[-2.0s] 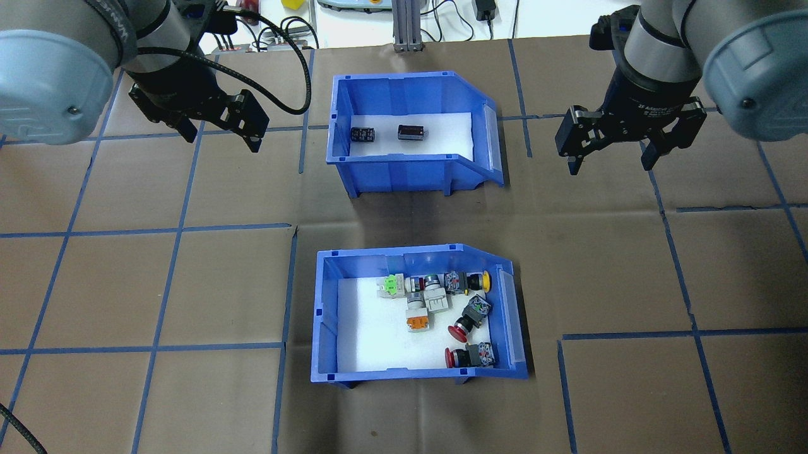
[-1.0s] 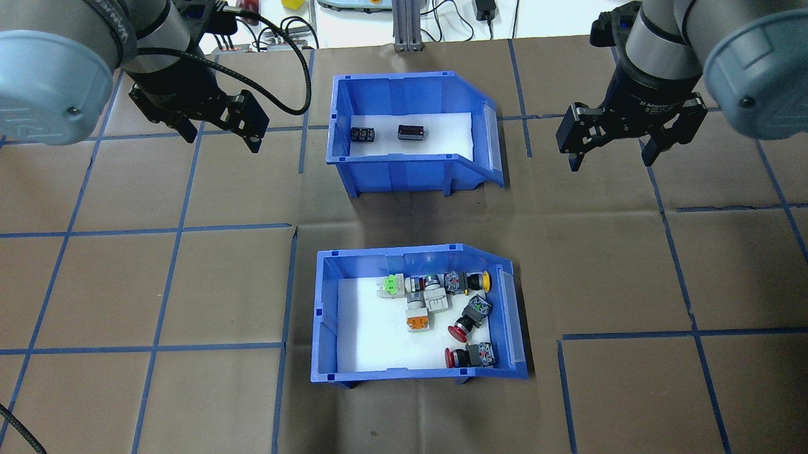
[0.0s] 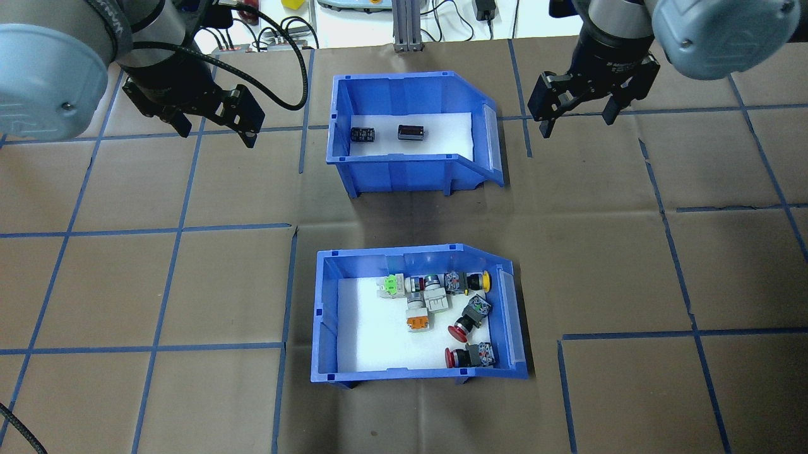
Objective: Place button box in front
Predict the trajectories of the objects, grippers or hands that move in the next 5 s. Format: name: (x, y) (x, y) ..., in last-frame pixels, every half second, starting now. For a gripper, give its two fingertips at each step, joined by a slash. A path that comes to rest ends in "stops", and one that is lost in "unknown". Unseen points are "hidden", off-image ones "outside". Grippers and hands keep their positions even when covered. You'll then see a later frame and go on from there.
blue bin with push buttons: (418, 314) (418, 314) (418, 314) (418, 314) (418, 314) (418, 314) (418, 314) (418, 314) (418, 314) (422, 327) (414, 291)
blue bin with black parts: (414, 134) (414, 134) (414, 134) (414, 134) (414, 134) (414, 134) (415, 135) (442, 116) (502, 71) (592, 66) (653, 91)
robot's left gripper: (191, 131)/(251, 141) (185, 129)/(246, 140) (199, 135)/(259, 143) (226, 184)/(289, 173) (267, 279)/(322, 241) (299, 357)/(334, 299) (344, 380)/(364, 319) (363, 406)/(378, 345) (389, 403)/(393, 382) (410, 396)/(410, 396) (390, 353)/(390, 353)
robot's right gripper: (545, 133)/(604, 120) (485, 120)/(528, 94) (438, 131)/(461, 94) (408, 156)/(418, 117) (385, 175)/(391, 137) (393, 185)/(395, 172) (396, 175)/(397, 172) (407, 140)/(407, 137) (480, 101)/(480, 99) (586, 95)/(586, 92) (661, 125)/(659, 122)

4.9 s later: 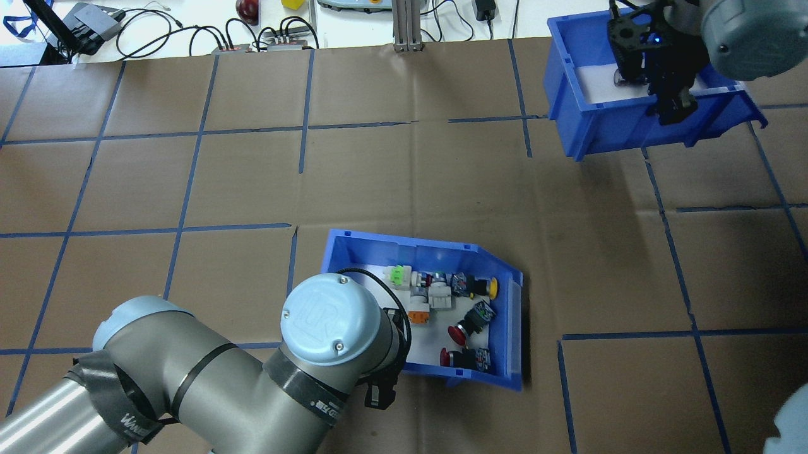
blue bin with push buttons: (420, 308) (383, 214) (407, 138) (410, 87) (420, 100) (421, 117) (420, 120) (417, 128) stops
blue bin with black parts: (650, 82) (665, 131) (667, 151) (675, 160) (674, 176) (668, 208) (656, 240) (629, 249) (585, 249) (538, 252) (503, 259)
robot's left gripper: (397, 366)/(397, 366) (361, 274)/(361, 274) (391, 183)/(391, 183) (406, 127)/(406, 127) (418, 132)/(418, 132) (419, 151)/(419, 151) (418, 159)/(418, 151) (411, 170)/(413, 130) (396, 163)/(403, 121) (337, 162)/(365, 117) (226, 188)/(286, 154)
robot's right gripper: (651, 116)/(650, 114) (673, 167)/(672, 164) (673, 190)/(672, 187) (680, 201)/(679, 197) (680, 218)/(679, 214) (674, 257)/(673, 253) (659, 292)/(658, 288) (626, 307)/(625, 302) (570, 308)/(570, 303) (505, 316)/(505, 311) (464, 329)/(464, 324)

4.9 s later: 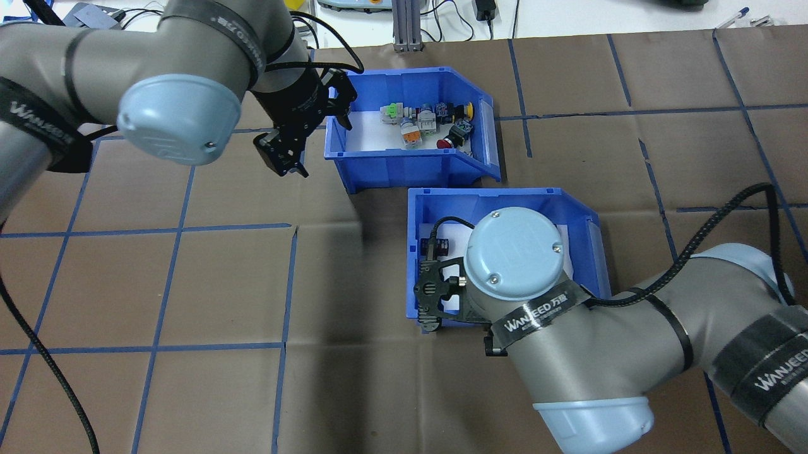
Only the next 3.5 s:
blue bin with black parts: (508, 257) (482, 269) (466, 278) stops
robot's left gripper: (249, 185)/(305, 149) (176, 203)/(248, 190) (163, 254)/(235, 252) stops
robot's right gripper: (471, 326)/(470, 321) (457, 335)/(456, 330) (454, 354)/(452, 316) (444, 360)/(445, 302) (452, 335)/(457, 274) (497, 262)/(528, 213) (550, 195)/(611, 177) (571, 179)/(642, 179)

